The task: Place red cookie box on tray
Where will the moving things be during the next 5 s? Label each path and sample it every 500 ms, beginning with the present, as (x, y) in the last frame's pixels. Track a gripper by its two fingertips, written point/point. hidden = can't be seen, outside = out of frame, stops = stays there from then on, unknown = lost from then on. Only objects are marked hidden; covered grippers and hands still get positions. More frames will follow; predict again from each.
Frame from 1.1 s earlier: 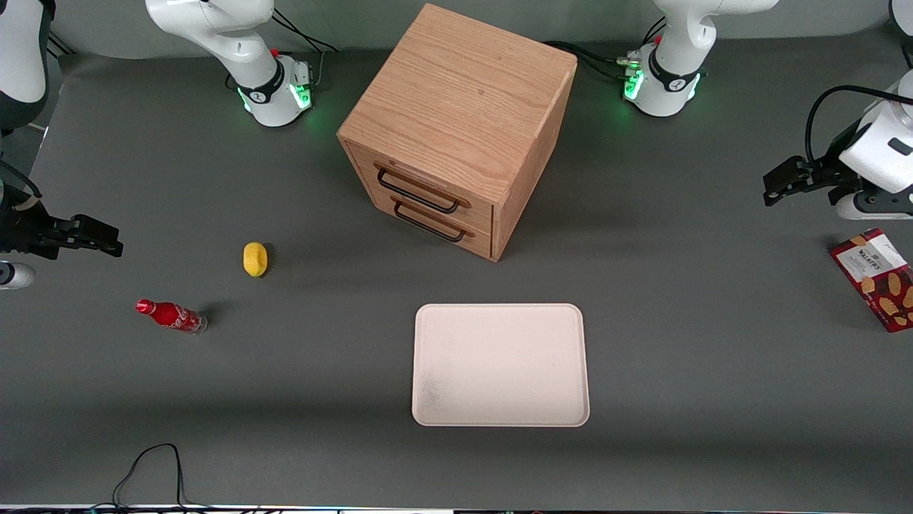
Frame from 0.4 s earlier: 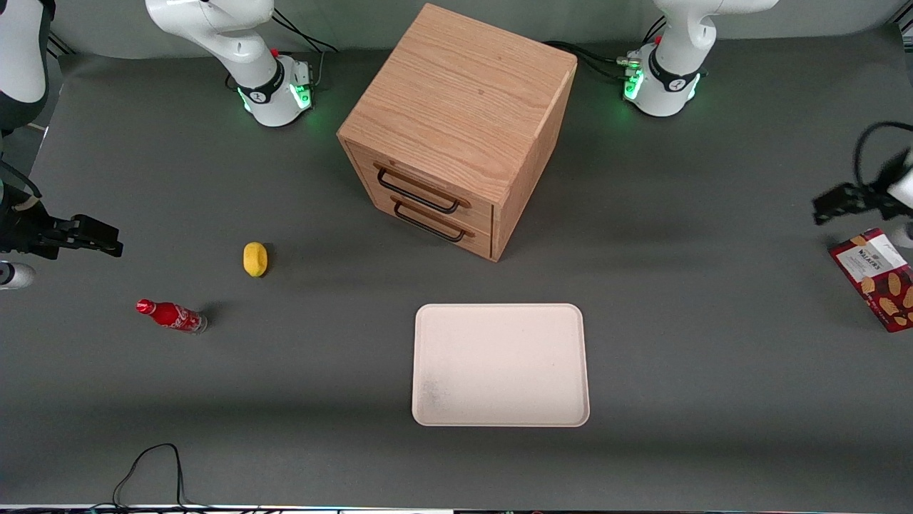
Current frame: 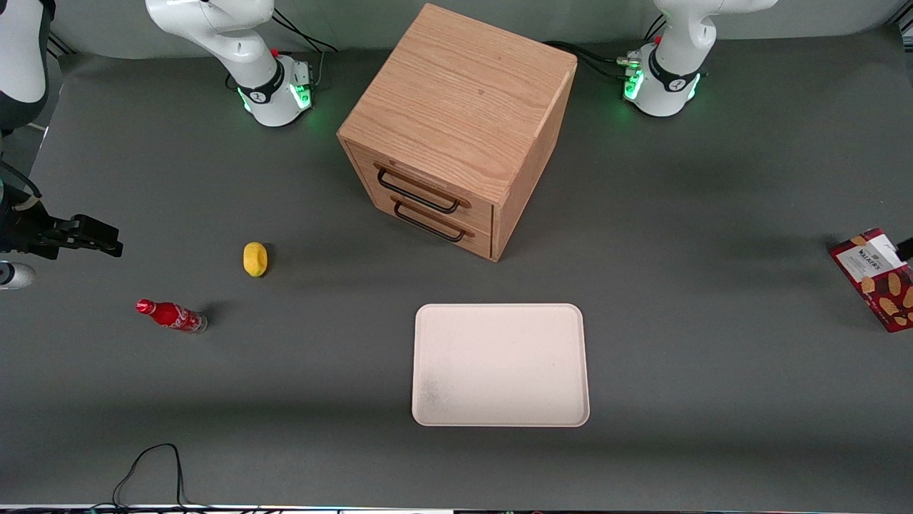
red cookie box: (883, 280) (883, 280) (883, 280) (884, 281) (884, 283) (846, 292) (735, 314) (624, 337) (568, 349) stops
gripper: (900, 255)/outside (902, 281)/outside (885, 285)/outside (885, 284)/(897, 280) (896, 290)/(898, 290) (864, 286)/(866, 287) (694, 300)/(697, 300) (599, 339)/(601, 339) (566, 351)/(568, 351) (553, 359)/(581, 360) (624, 330)/(674, 327)

